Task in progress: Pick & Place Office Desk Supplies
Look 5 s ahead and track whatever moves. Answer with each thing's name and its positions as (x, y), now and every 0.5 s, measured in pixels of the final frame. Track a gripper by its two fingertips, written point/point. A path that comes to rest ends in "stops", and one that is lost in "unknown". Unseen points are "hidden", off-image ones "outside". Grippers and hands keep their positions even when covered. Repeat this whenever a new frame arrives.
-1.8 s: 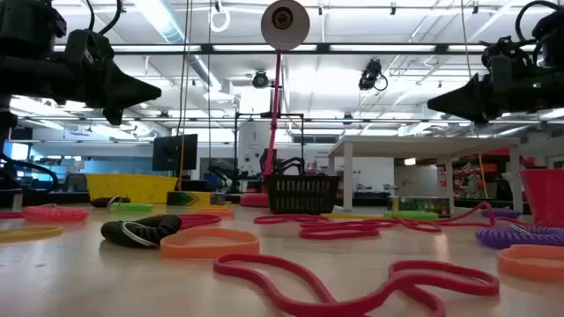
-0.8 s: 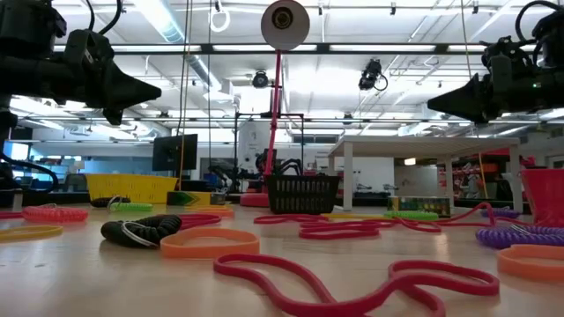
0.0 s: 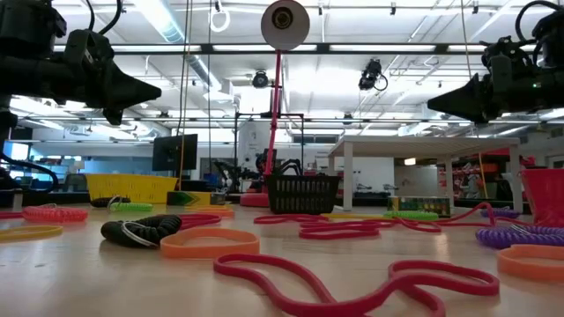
robot's right gripper: (428, 105)/(428, 107) (428, 105)/(428, 106) (428, 105)/(428, 107) (428, 92)/(428, 94) (432, 38)/(432, 39) (379, 41)/(379, 41) (305, 54)/(305, 54) (293, 100)/(293, 100) (298, 151)/(298, 150) (298, 181)/(299, 175) (306, 173)/(303, 164)

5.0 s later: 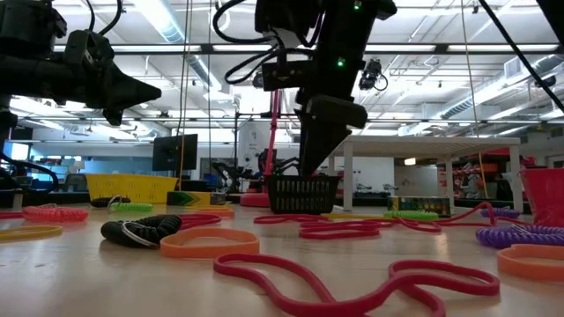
black plastic basket: (302, 194) (302, 194) (294, 183) (302, 88) (351, 101) (353, 112) (355, 122) (355, 126) stops
robot's right gripper: (306, 173)/(303, 164) (301, 190)/(301, 183) (290, 172)/(290, 171) (309, 72)/(309, 71) (353, 90)/(353, 90) (356, 113)/(356, 113) (358, 116)/(357, 116) (358, 117)/(358, 116) (353, 113)/(352, 112) (359, 106)/(359, 104) (362, 117)/(362, 114)

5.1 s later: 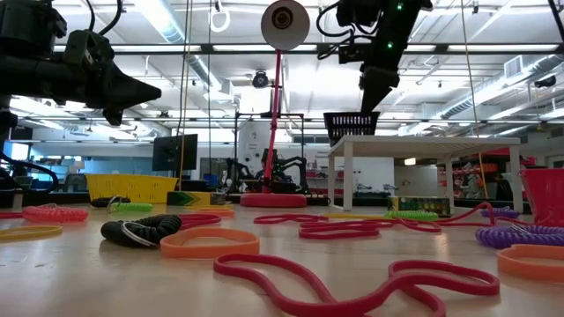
robot's left gripper: (159, 95)/(159, 94) (159, 95)/(159, 94) (159, 95)/(159, 94) (159, 95)/(159, 94) (159, 94)/(159, 94) (160, 90)/(160, 90) (158, 102)/(158, 102) (150, 146)/(156, 146) (137, 175)/(148, 178) (135, 184)/(141, 186) (140, 183)/(141, 183)
robot's right gripper: (363, 116)/(362, 115) (371, 111)/(371, 111) (372, 108)/(372, 107) (373, 109)/(371, 106) (369, 81)/(369, 80) (363, 81)/(363, 81) (392, 96)/(392, 96) (381, 95)/(381, 95) stops

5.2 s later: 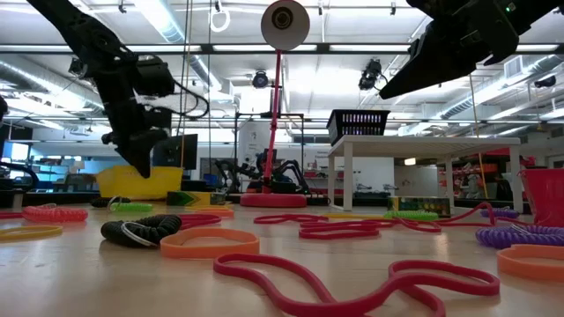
yellow plastic basket: (139, 182) (177, 122) (248, 100) (287, 159) (294, 177) (294, 186) (294, 187) stops
robot's left gripper: (145, 174)/(145, 175) (174, 104)/(174, 104) (226, 109)/(225, 109) (254, 166)/(252, 168) (264, 174)/(260, 177) (269, 169)/(258, 176) (248, 121)/(247, 121) (219, 114)/(219, 113) (203, 96)/(203, 95) (203, 103)/(202, 102) (203, 103)/(202, 102)
robot's right gripper: (381, 95)/(381, 95) (381, 95)/(381, 95) (381, 94)/(380, 94) (381, 94)/(380, 95) (381, 95)/(381, 95) (381, 95)/(381, 95) (381, 93)/(380, 94) (313, 28)/(313, 30) (323, 111)/(323, 111) (336, 143)/(326, 140) (334, 180)/(323, 174)

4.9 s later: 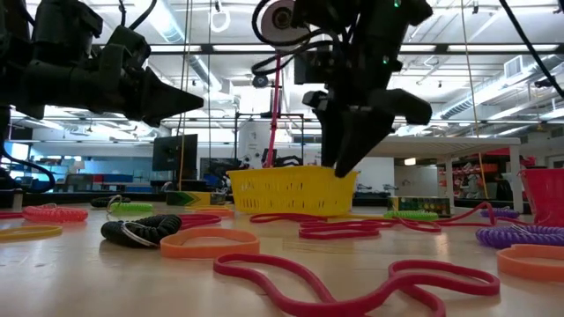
yellow plastic basket: (292, 190) (297, 185) (313, 148) (353, 85) (413, 32) (422, 48) (435, 101) (423, 114) (416, 113) (410, 112) (416, 121)
robot's right gripper: (337, 177)/(324, 170) (327, 185)/(326, 185) (318, 144)/(316, 143) (388, 39)/(387, 39) outside (426, 39)/(426, 39) (438, 97)/(437, 97) (425, 109)/(424, 108) (418, 108)/(417, 107) (414, 107)/(414, 106) (418, 116)/(417, 115)

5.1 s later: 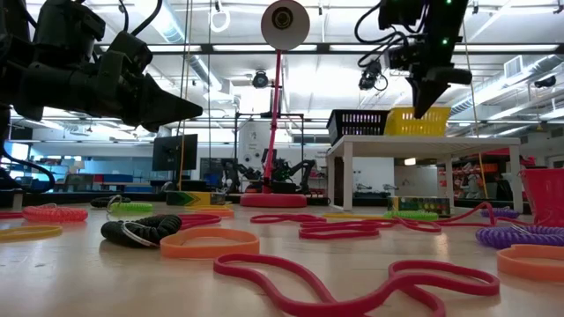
red plastic basket: (548, 199) (548, 199) (548, 199) (548, 199) (548, 199) (548, 199) (548, 199) (548, 199) (547, 198) (541, 191) (489, 120)
robot's left gripper: (201, 111)/(201, 111) (201, 111)/(201, 111) (201, 111)/(201, 111) (204, 107)/(204, 106) (202, 116)/(202, 116) (200, 122)/(200, 122) stops
robot's right gripper: (417, 118)/(416, 117) (416, 119)/(412, 115) (410, 111)/(407, 107) (409, 82)/(409, 81) (427, 90)/(427, 90) (481, 112)/(481, 113) (510, 140)/(513, 139) (532, 162)/(539, 160) (556, 196)/(557, 192) (548, 188)/(547, 187) (446, 73)/(445, 73)

